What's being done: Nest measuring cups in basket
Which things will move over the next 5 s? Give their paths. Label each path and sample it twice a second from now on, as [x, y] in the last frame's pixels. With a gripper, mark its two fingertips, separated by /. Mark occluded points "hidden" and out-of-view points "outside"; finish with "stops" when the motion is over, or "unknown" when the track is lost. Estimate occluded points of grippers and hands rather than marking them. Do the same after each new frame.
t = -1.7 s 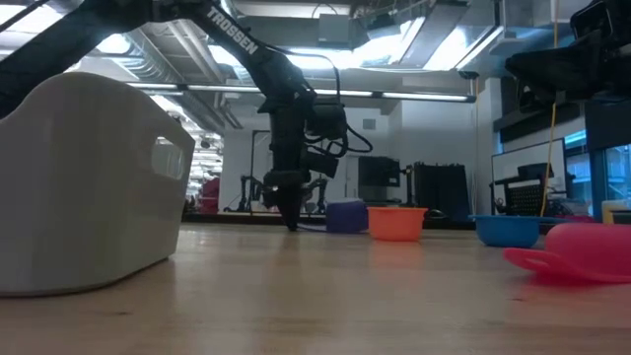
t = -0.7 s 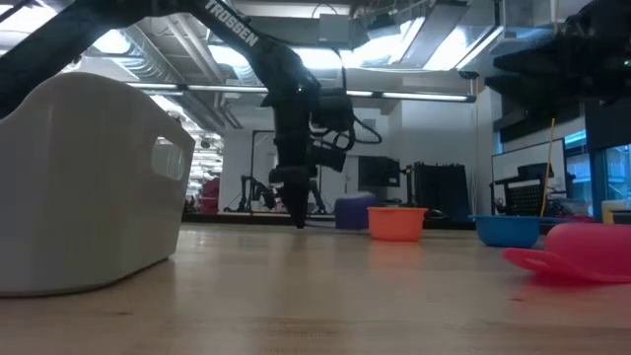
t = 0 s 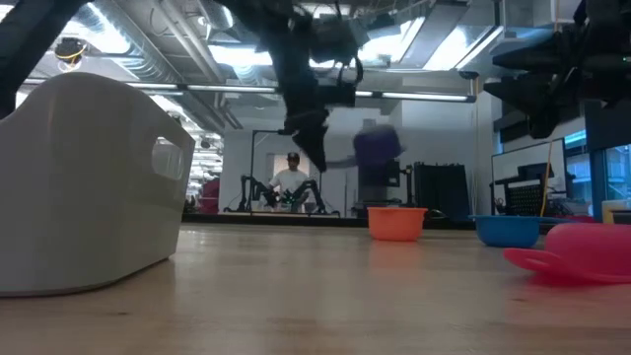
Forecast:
purple measuring cup: [373, 148] [407, 78] [432, 28] [440, 18] [440, 18] [437, 15] [434, 15] [443, 9] [452, 4] stops
robot's left gripper: [325, 169]/[324, 172] [350, 101]/[350, 108] [374, 68]/[375, 76] [378, 63]/[380, 70] [379, 63]/[381, 70] [379, 63]/[381, 70] [379, 63]/[382, 70] [383, 64]/[385, 70] [381, 42]/[383, 48] [371, 44]/[374, 51] [366, 48]/[373, 53]
robot's right gripper: [492, 61]/[484, 87] [506, 36]/[490, 66] [513, 18]/[492, 51] [509, 1]/[485, 35] outside/[464, 20] outside outside outside outside outside outside

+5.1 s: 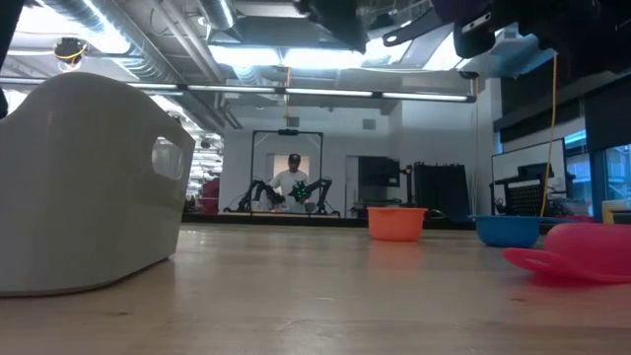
purple measuring cup: [455, 3] [419, 2] hidden hidden hidden [365, 78] [352, 60] [351, 58] [351, 58] [350, 62] [349, 64]
robot's left gripper: [358, 45]/[367, 50] [320, 9]/outside [295, 6]/outside [311, 23]/[311, 2] [314, 42]/[320, 17] [305, 51]/[322, 21] [306, 47]/[325, 13] [315, 42]/[334, 8] [319, 38]/[330, 18] [325, 23]/[326, 23] [325, 24]/[325, 24]
robot's right gripper: outside outside outside [410, 33]/[406, 32] [392, 106]/[389, 103] [378, 116]/[375, 112] [366, 98]/[362, 94] stops

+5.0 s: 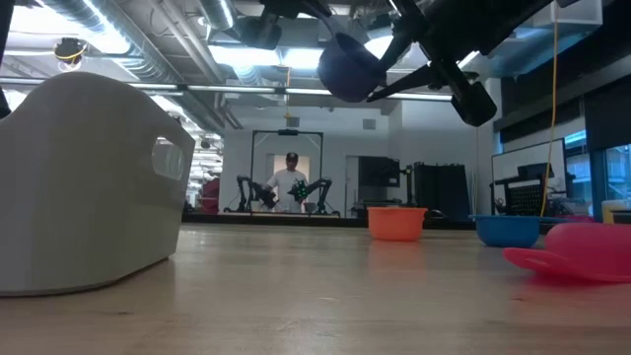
purple measuring cup: [349, 64] [346, 64] [332, 80] [283, 40] [189, 4] [107, 5] [80, 39] [65, 58] [87, 41] [30, 79] [10, 89]
robot's left gripper: [325, 24]/[325, 24] [324, 23]/[324, 23] [321, 28]/[321, 28] outside outside outside outside outside outside outside outside
robot's right gripper: [366, 99]/[359, 90] [365, 99]/[358, 88] [370, 102]/[353, 76] [409, 67]/[394, 48] [404, 75]/[391, 58] stops

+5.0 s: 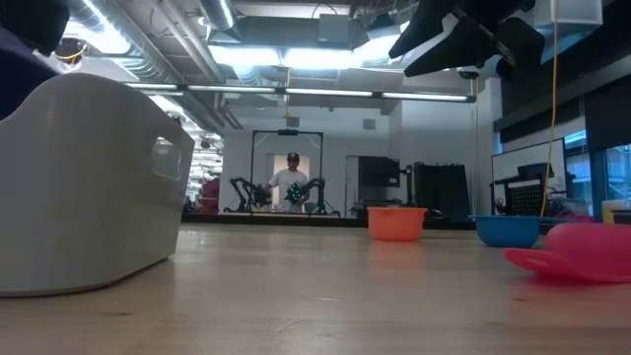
purple measuring cup: [10, 89] [5, 113] [5, 116] hidden hidden hidden hidden hidden hidden hidden hidden
robot's left gripper: outside outside outside outside [128, 28]/outside [173, 69]/[177, 44] [180, 87]/[185, 68] [180, 101]/[185, 83] stops
robot's right gripper: [405, 74]/[390, 57] [404, 74]/[390, 57] [405, 74]/[390, 57] [405, 74]/[390, 57] [397, 78]/[388, 69] [412, 119]/[417, 121] [415, 131]/[426, 141] [420, 169]/[434, 179] [415, 197]/[429, 208] [411, 220]/[425, 229] [417, 225]/[421, 227]

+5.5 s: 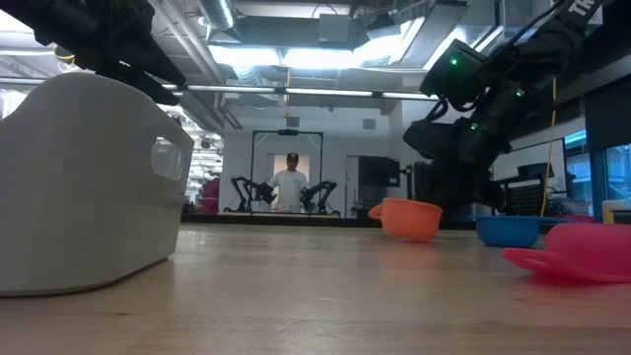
orange measuring cup: [408, 219] [388, 193] [369, 160] [361, 133] [368, 132] [372, 132] [367, 127] [360, 118] [354, 110] [349, 127] [348, 131]
robot's left gripper: [181, 101]/[186, 83] [183, 99]/[188, 81] [196, 92]/[202, 72] [212, 101]/[222, 77] [243, 100]/[253, 71] [272, 116]/[282, 86] [293, 100]/[301, 69] [295, 95]/[302, 63] [297, 87]/[302, 64] [299, 74]/[300, 72] [299, 76]/[299, 76]
robot's right gripper: [416, 224]/[418, 225] [399, 209]/[399, 209] [361, 157]/[361, 157] [355, 134]/[355, 134] [360, 133]/[359, 133] [361, 133]/[360, 133] [360, 132]/[359, 132] [353, 123]/[352, 123] [346, 113]/[345, 114] stops

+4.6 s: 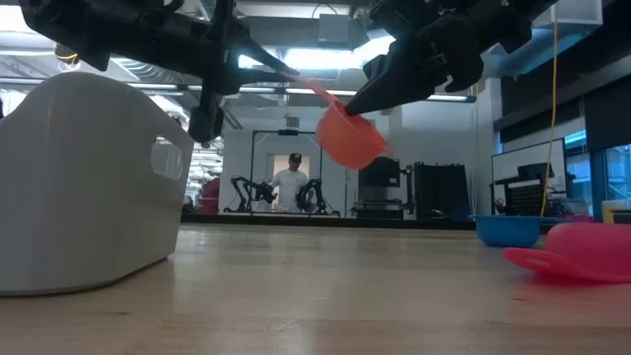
orange measuring cup: [348, 131] [348, 131] [353, 88] [358, 44] hidden [49, 12] [27, 59] [13, 78] [4, 95] [3, 111] [2, 123]
robot's left gripper: [299, 76]/[299, 75] [299, 76]/[299, 76] [299, 75]/[299, 75] [293, 4]/[293, 3] outside outside outside outside outside outside outside
robot's right gripper: [346, 112]/[344, 113] [349, 112]/[341, 113] [362, 92]/[349, 96] [419, 33]/[401, 43] [419, 36]/[401, 46] [419, 38]/[401, 47] [419, 38]/[401, 47] [419, 38]/[401, 47] [419, 38]/[401, 47] [419, 38]/[401, 47] [426, 48]/[407, 56]

